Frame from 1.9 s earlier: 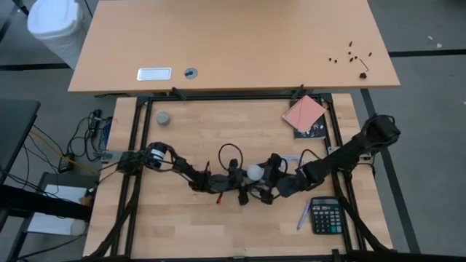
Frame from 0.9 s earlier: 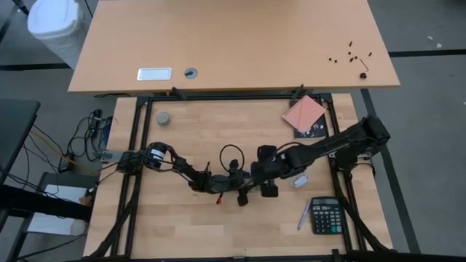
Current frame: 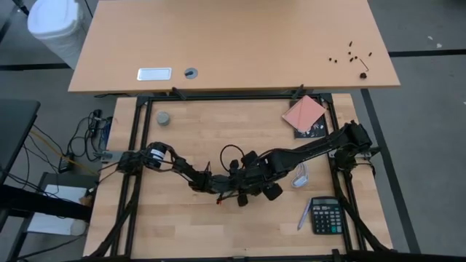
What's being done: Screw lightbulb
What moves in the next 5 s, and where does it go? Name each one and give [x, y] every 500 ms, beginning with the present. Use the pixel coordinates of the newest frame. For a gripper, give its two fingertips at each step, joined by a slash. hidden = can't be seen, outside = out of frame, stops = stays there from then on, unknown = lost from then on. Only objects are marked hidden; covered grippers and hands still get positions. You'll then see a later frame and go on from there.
robot's right gripper: [260, 187]/[250, 171] [260, 186]/[252, 171] [260, 185]/[251, 172] [261, 185]/[251, 174] [259, 184]/[252, 174] [255, 186]/[252, 174] [251, 184]/[255, 172] [249, 184]/[256, 173] [248, 182]/[254, 166] [259, 183]/[253, 165] [265, 184]/[251, 171]

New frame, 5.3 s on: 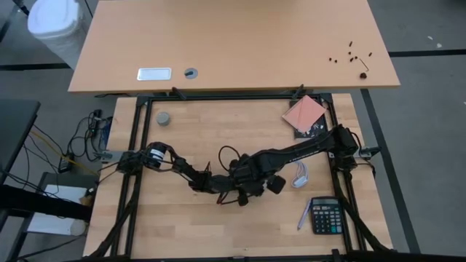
robot's right gripper: [267, 183]/[250, 172] [262, 179]/[247, 171] [261, 179]/[249, 173] [260, 183]/[250, 173] [257, 186]/[253, 172] [251, 184]/[258, 172] [248, 182]/[258, 174] [247, 185]/[258, 172] [256, 189]/[252, 171] [262, 184]/[246, 172] [263, 179]/[245, 174]

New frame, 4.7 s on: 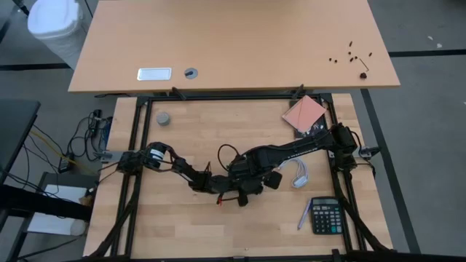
robot's right gripper: [262, 181]/[245, 172] [263, 179]/[244, 173] [262, 178]/[249, 174] [262, 181]/[251, 173] [259, 185]/[253, 173] [254, 186]/[258, 173] [250, 183]/[259, 173] [250, 185]/[260, 171] [262, 186]/[252, 170] [262, 181]/[247, 171] [262, 180]/[247, 173]

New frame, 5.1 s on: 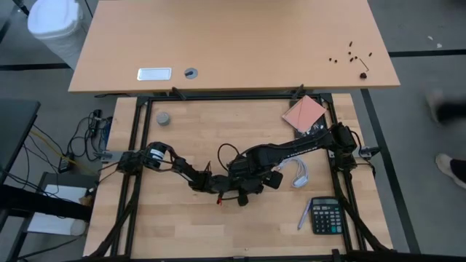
robot's right gripper: [261, 180]/[247, 173] [260, 181]/[249, 172] [257, 184]/[251, 171] [251, 184]/[256, 171] [248, 181]/[257, 172] [248, 183]/[257, 170] [258, 188]/[249, 172] [262, 181]/[246, 172] [260, 180]/[249, 174] [257, 185]/[249, 174] [253, 187]/[252, 174]

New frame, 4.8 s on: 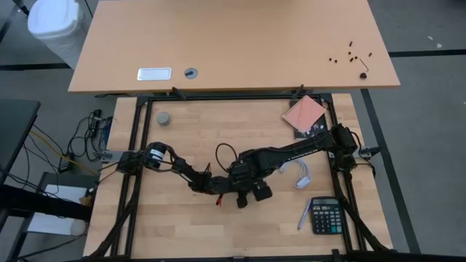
robot's right gripper: [255, 187]/[250, 174] [248, 185]/[254, 173] [248, 184]/[254, 171] [254, 185]/[258, 170] [252, 186]/[256, 168] [254, 184]/[261, 166] [250, 188]/[257, 171] [252, 192]/[259, 174] [250, 191]/[257, 175] [249, 184]/[256, 170] [252, 182]/[259, 168]

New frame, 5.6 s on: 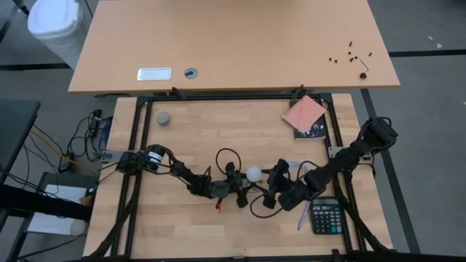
robot's right gripper: [255, 185]/[261, 171] [257, 187]/[263, 174] [260, 187]/[267, 175] [262, 182]/[270, 170] [256, 184]/[262, 170] [244, 185]/[249, 170] [244, 180]/[250, 168] [248, 181]/[251, 171] [245, 187]/[246, 178] [252, 188]/[251, 177] [252, 190]/[255, 175]

